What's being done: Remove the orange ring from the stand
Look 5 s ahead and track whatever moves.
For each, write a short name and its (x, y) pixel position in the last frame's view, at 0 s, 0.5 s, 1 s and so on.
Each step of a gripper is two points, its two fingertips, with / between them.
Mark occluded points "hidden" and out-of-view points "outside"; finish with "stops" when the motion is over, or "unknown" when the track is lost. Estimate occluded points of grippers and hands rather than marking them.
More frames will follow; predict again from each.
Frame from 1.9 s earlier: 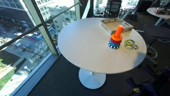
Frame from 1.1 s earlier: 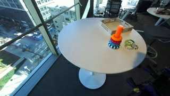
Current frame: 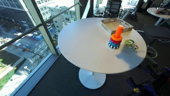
gripper: (157, 7)/(144, 9) (144, 21)/(133, 24) (141, 24)/(131, 27) (138, 25)/(128, 28) (129, 29)/(120, 32) (126, 33)/(116, 35) (126, 36)/(116, 38) (126, 37)/(116, 38) (123, 37)/(113, 39) (122, 38)/(113, 40) (121, 38)/(113, 39)

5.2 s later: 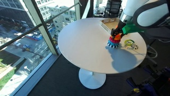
orange ring: (116, 37) (117, 33) (118, 29) (120, 28) (120, 28) (120, 28) (120, 28) (120, 28) (119, 27) stops
ring stacker stand with orange post: (115, 38) (116, 36) (117, 34) (118, 34) (118, 34) (118, 35) (117, 38) stops
gripper: (120, 38)/(113, 39) (120, 35)/(114, 36) (122, 31)/(116, 32) (124, 30)/(117, 30) (124, 30)/(118, 30) (124, 30)/(118, 30) (125, 30)/(117, 30) (124, 29)/(118, 30) (126, 26)/(117, 27) (125, 25)/(118, 25) (122, 24)/(122, 24)

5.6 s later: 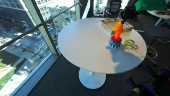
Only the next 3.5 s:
orange ring: (118, 26) (118, 27) (113, 29) (101, 36) (101, 40) stops
gripper: (122, 23)/(122, 23) (121, 22)/(120, 22) (122, 22)/(117, 22) (128, 21)/(116, 22) (129, 26)/(118, 27) (134, 31)/(123, 33) (146, 29)/(134, 33) (160, 23)/(146, 27)

